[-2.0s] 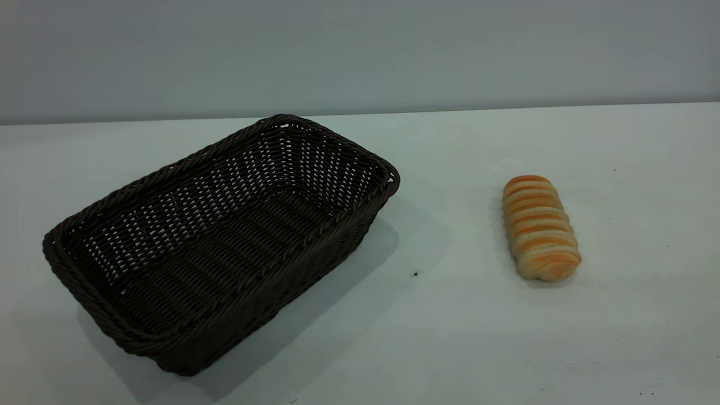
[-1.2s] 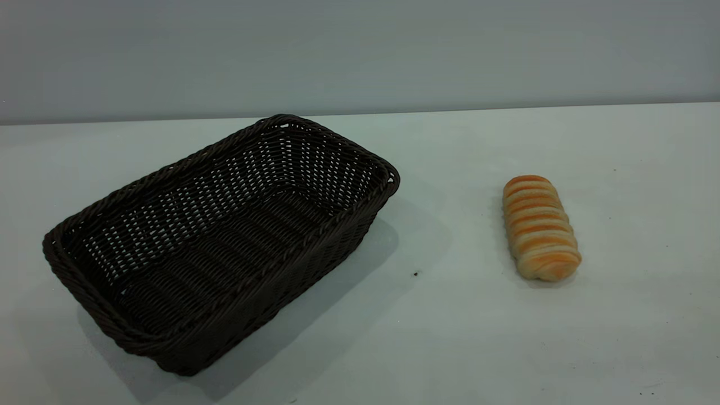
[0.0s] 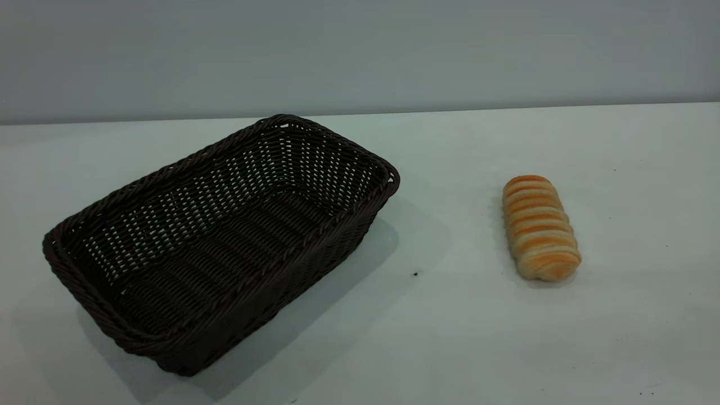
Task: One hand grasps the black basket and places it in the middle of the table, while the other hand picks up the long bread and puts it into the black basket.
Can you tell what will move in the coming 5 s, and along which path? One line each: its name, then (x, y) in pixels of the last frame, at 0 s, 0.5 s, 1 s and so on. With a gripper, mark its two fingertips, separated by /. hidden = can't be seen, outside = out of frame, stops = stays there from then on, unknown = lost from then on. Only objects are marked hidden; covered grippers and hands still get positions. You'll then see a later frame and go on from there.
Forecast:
black wicker basket: (222, 243) (222, 243) (222, 243) (222, 243) (222, 243) (222, 243) (222, 243) (232, 256) (245, 273) (258, 282) (271, 275)
robot's left gripper: outside outside outside outside/(18, 193) outside/(47, 233) (1, 292)/(64, 249) (46, 305)/(103, 265) (89, 324)/(141, 289) (112, 313)/(125, 306) (126, 290)/(138, 288) (148, 280)/(160, 278)

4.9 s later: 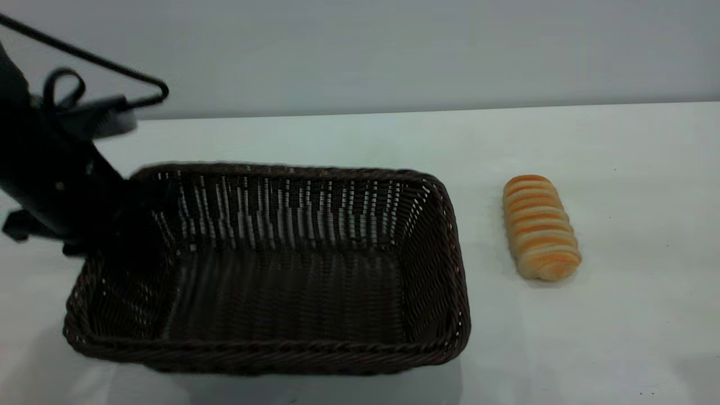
black wicker basket: (269, 270) (277, 288) (287, 280) (293, 279) (298, 278) stops
robot's left gripper: (146, 257)/(158, 256) (153, 295)/(165, 293) (166, 284)/(177, 282) (151, 289)/(193, 280) (139, 237)/(191, 223) (53, 183)/(115, 175) outside outside outside outside outside
robot's right gripper: outside outside outside outside outside outside (640, 183)/(677, 194) (589, 194)/(621, 205) (525, 228)/(555, 233) (538, 234)/(569, 234) (531, 257)/(554, 258)

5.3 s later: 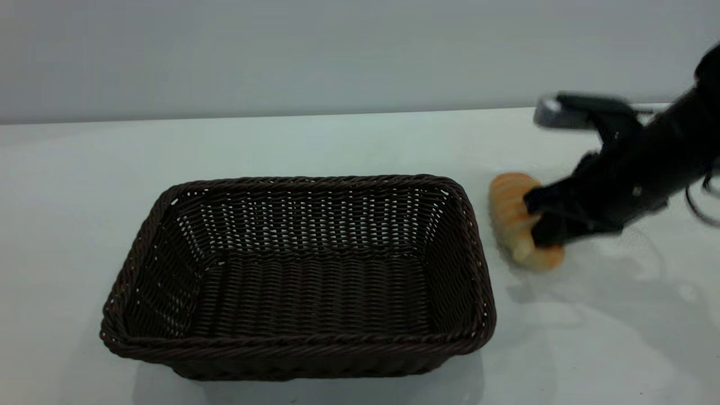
long striped bread: (526, 220) (443, 90) (305, 169) (331, 271) (345, 287) (338, 292) stops
robot's right gripper: (541, 237)/(544, 237) (511, 54)/(514, 55) (311, 196)/(314, 194) (342, 267)/(350, 261) (319, 197)/(361, 165) (393, 25)/outside outside outside outside outside outside

